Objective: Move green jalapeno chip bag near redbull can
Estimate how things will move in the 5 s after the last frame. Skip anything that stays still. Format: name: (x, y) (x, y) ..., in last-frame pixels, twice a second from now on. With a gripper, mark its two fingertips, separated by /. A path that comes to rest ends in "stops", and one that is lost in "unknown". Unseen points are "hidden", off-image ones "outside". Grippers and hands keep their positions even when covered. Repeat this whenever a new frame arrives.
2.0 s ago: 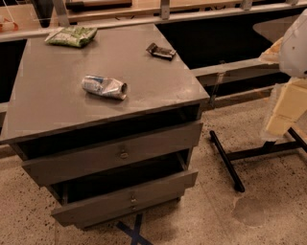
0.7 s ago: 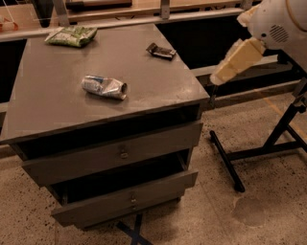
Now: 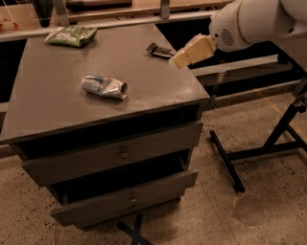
robot gripper with yellow fingers: (172, 64)/(212, 17) (152, 34)/(188, 4) (135, 16)/(166, 0) (126, 12)/(157, 0) (118, 16)/(149, 0) (110, 24)/(144, 5) (94, 53)/(134, 19) (90, 45)/(128, 6) (105, 35)/(141, 0) (129, 38)/(165, 0) (146, 54)/(176, 7)

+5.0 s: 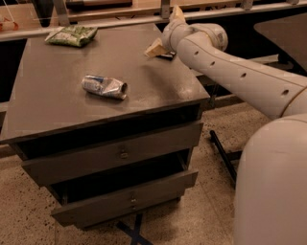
robot gripper with yellow fingers: (146, 54)/(176, 7) (140, 51)/(171, 8) (122, 37)/(156, 0) (115, 34)/(139, 0) (113, 35)/(130, 0) (112, 38)/(124, 0) (109, 39)/(118, 0) (109, 38)/(118, 0) (109, 36)/(117, 0) (107, 35)/(113, 0) (104, 38)/(108, 0)

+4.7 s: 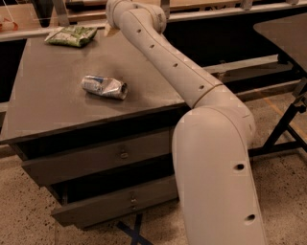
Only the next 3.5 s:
robot gripper with yellow fingers: (106, 36)/(110, 0) (103, 39)/(107, 0) (104, 42)/(102, 1) (104, 43)/(101, 1) (98, 39)/(98, 0) (90, 32)/(94, 0) (84, 32)/(90, 0) (82, 34)/(88, 0)

